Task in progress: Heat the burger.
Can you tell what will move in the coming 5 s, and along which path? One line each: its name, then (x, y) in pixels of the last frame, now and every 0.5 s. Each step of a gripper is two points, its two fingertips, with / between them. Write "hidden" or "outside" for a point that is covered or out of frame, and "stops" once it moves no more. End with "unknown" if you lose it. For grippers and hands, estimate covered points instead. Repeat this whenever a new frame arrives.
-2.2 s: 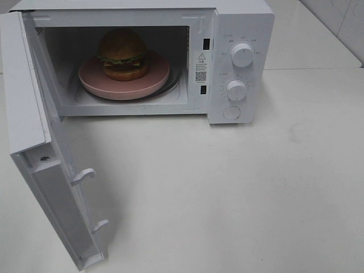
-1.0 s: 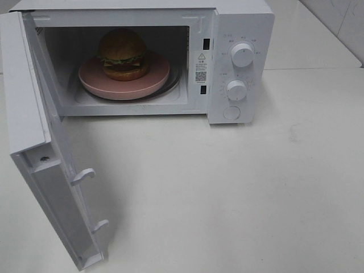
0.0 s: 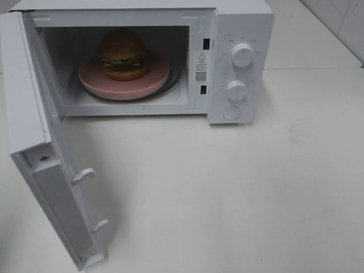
white microwave door: (44, 132) (44, 132) (44, 132) (44, 132) (44, 132) (86, 112) (114, 85) (117, 73) (117, 73) (117, 72) (117, 70)
left gripper: outside outside outside outside (9, 107)/(10, 114) (55, 99)/(56, 106) (89, 90)/(90, 98) (122, 81)/(123, 89) (148, 69)/(149, 76) (172, 60)/(173, 67) (192, 60)/(193, 67)

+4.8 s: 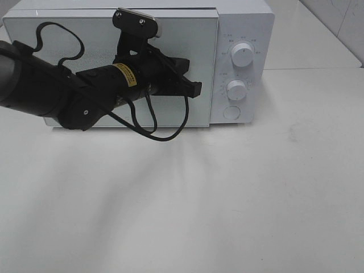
left gripper: (187, 61)/(188, 68) (200, 59)/(201, 65) (187, 72)/(189, 78) (172, 102)/(175, 108) (140, 151)/(143, 155) (86, 159)/(90, 159) outside outside outside outside outside

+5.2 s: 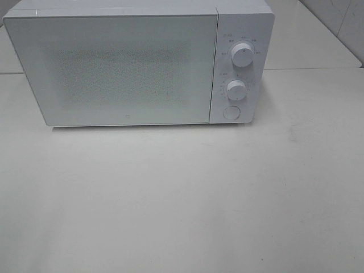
right gripper: outside outside outside outside outside outside (352, 49)/(355, 38) (318, 60)/(323, 50) (284, 76)/(292, 70) (248, 101)/(263, 99) (232, 105)/(261, 104)

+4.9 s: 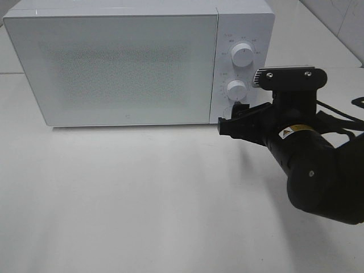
right gripper: (235, 107)/(262, 106) (219, 97)/(255, 96) (213, 88)/(253, 88) (211, 88)/(252, 88) (213, 90)/(249, 90) (223, 89)/(246, 90) (226, 87)/(245, 92) (228, 90)/(243, 89) (230, 95)/(241, 85) (233, 99)/(239, 81) (233, 99)/(239, 81)

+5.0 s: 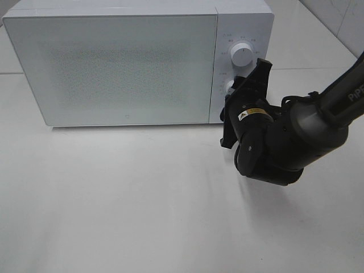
right gripper: (233, 99)/(239, 81) (233, 99)/(239, 81) (229, 104)/(235, 78) (235, 115)/(234, 77) (217, 109)/(221, 92) (227, 149)/(235, 131) (247, 173)/(256, 154) (295, 183)/(301, 175) outside outside outside

